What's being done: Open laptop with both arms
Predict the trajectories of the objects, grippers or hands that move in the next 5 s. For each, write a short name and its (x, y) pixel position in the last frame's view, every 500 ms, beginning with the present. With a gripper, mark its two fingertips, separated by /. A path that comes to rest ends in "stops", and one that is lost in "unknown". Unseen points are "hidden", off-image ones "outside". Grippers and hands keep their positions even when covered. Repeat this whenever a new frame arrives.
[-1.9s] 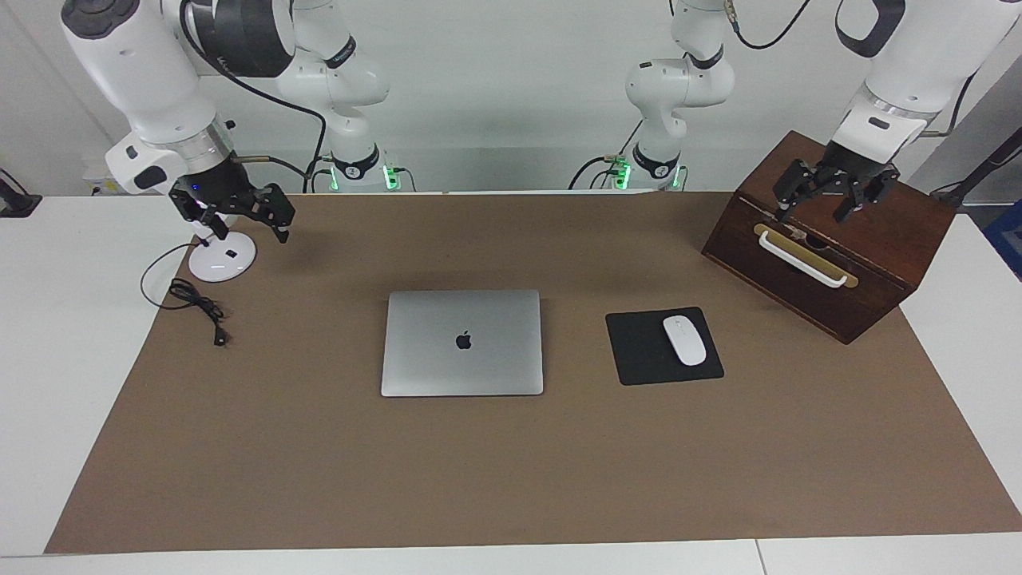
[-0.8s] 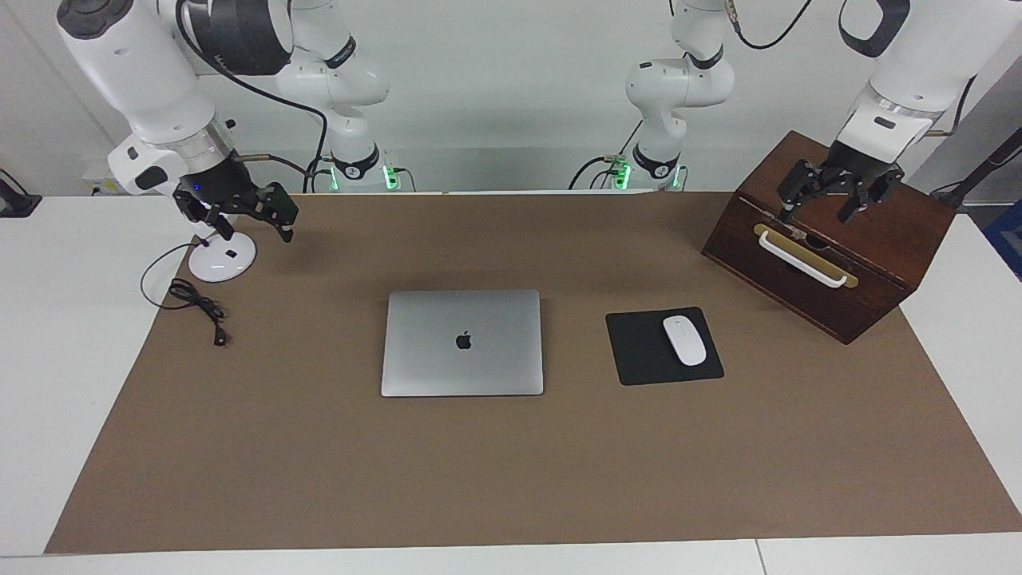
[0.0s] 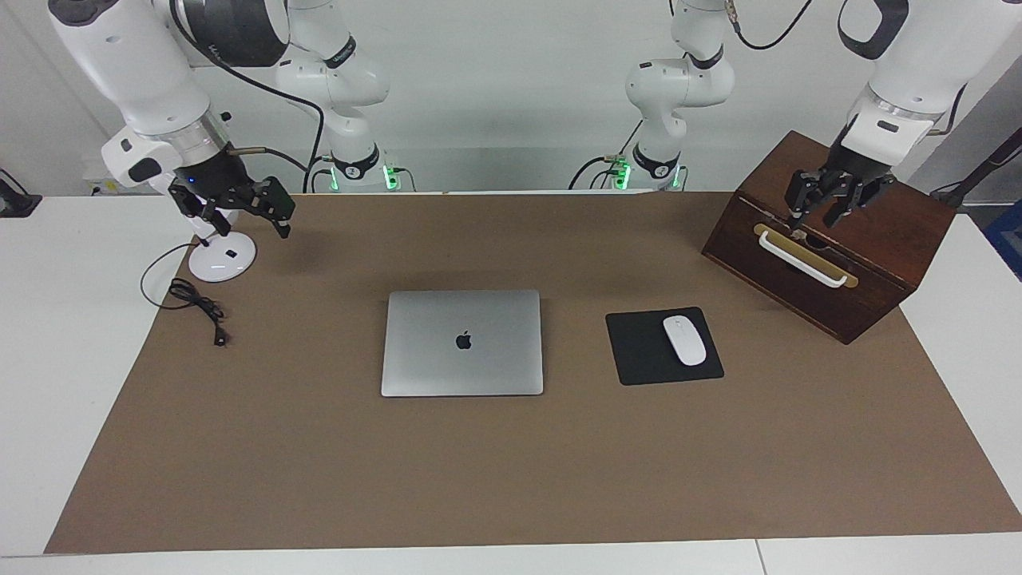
robot's left gripper: (794, 224)/(830, 221) (813, 238)/(814, 238) (819, 253)/(819, 253) (776, 279)/(776, 279) (704, 300)/(704, 300) (637, 308)/(637, 308) (593, 297)/(594, 297) (570, 302)/(570, 302) (552, 297)/(552, 297) (545, 294)/(545, 295) (539, 303)/(539, 303)
robot's right gripper: (229, 232)/(284, 234) (259, 232)/(317, 228) (300, 253)/(353, 245) (361, 264)/(411, 252) (391, 276)/(437, 261) (400, 285)/(438, 266) (404, 294)/(436, 272) (409, 293)/(439, 272) stops

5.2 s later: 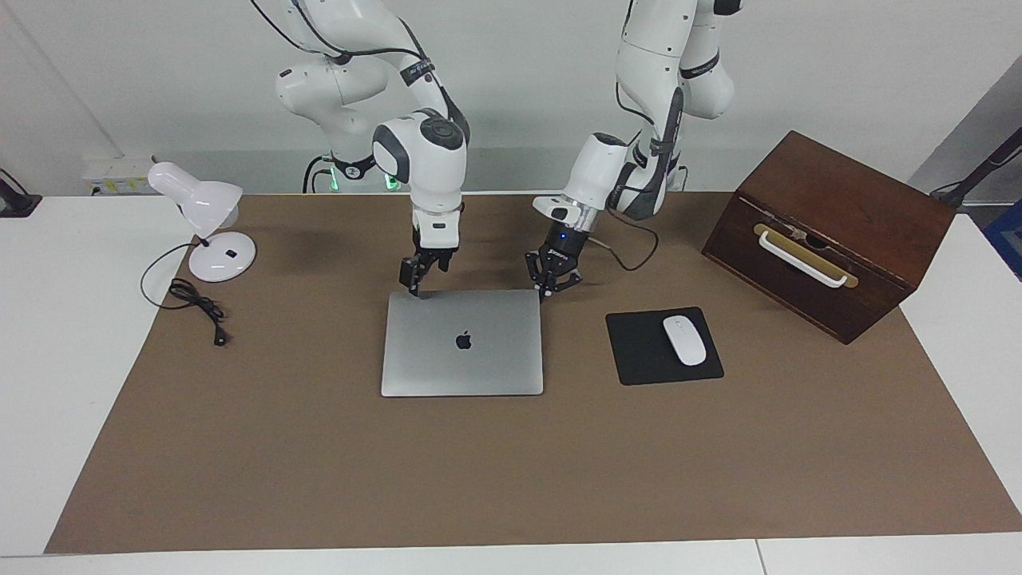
robot's right gripper: (415, 294)/(442, 272) (415, 294)/(442, 272) (415, 294)/(442, 272) (415, 294)/(442, 272) (415, 294)/(442, 272) (416, 295)/(442, 273) (421, 300)/(447, 278) (421, 307)/(448, 284) (418, 315)/(445, 291) stops

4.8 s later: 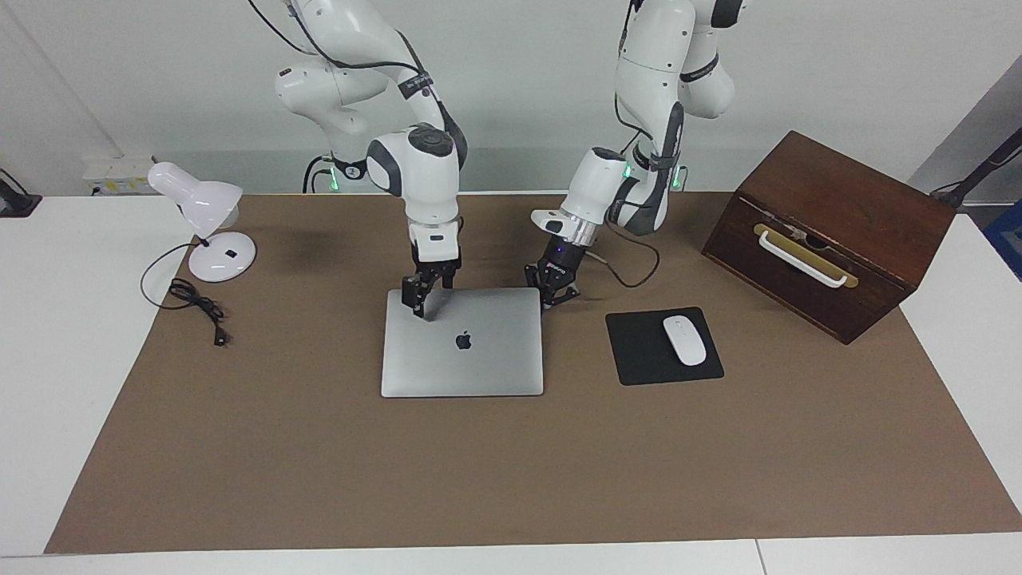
robot's left gripper: (536, 318)/(537, 318) (536, 318)/(537, 318) (536, 318)/(536, 318) (535, 317)/(536, 317) (535, 317)/(536, 317) (535, 317)/(536, 317) (535, 317)/(536, 317) (535, 317)/(535, 317) (535, 317)/(535, 317) (531, 314)/(532, 314) (540, 293)/(541, 294)
robot's right gripper: (420, 316)/(446, 292) (420, 316)/(446, 292) (406, 329)/(437, 305) (390, 344)/(424, 319) (360, 352)/(398, 324) (331, 371)/(375, 343) (313, 390)/(360, 361) (319, 396)/(366, 366) (316, 346)/(365, 316) (310, 294)/(361, 265) (299, 224)/(355, 208)

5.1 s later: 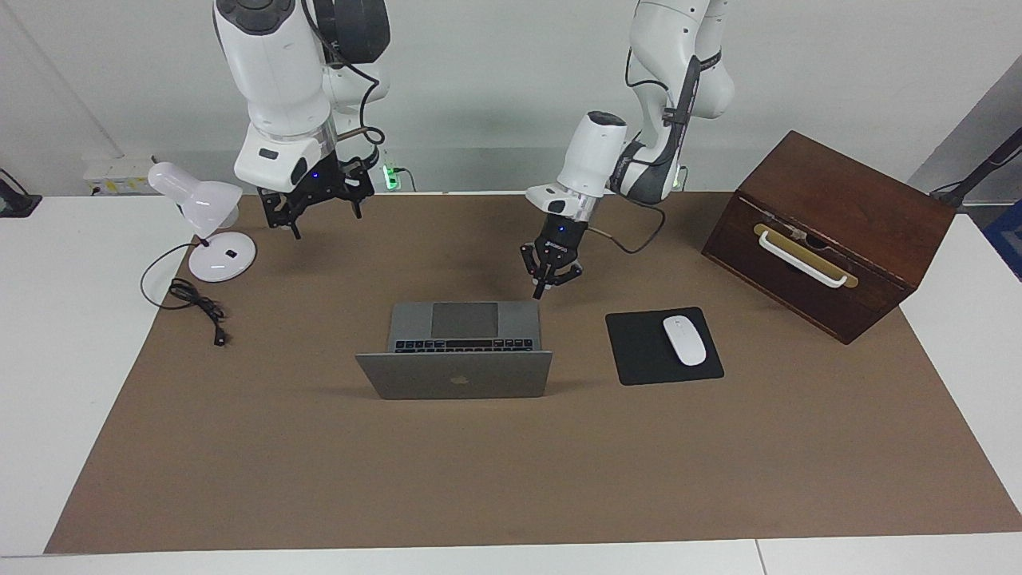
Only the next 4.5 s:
robot's left gripper: (542, 290)/(542, 290) (548, 261)/(563, 266) (580, 220)/(628, 230) (669, 218)/(720, 217) (755, 218)/(801, 209) (783, 212)/(830, 202) (775, 214)/(825, 209) (774, 226)/(824, 221) stops
robot's right gripper: (299, 218)/(356, 204) (280, 222)/(336, 211) (274, 226)/(330, 219) (241, 226)/(297, 224) (230, 215)/(286, 214) (236, 208)/(292, 206) (242, 209)/(299, 207) (241, 223)/(298, 221) stops

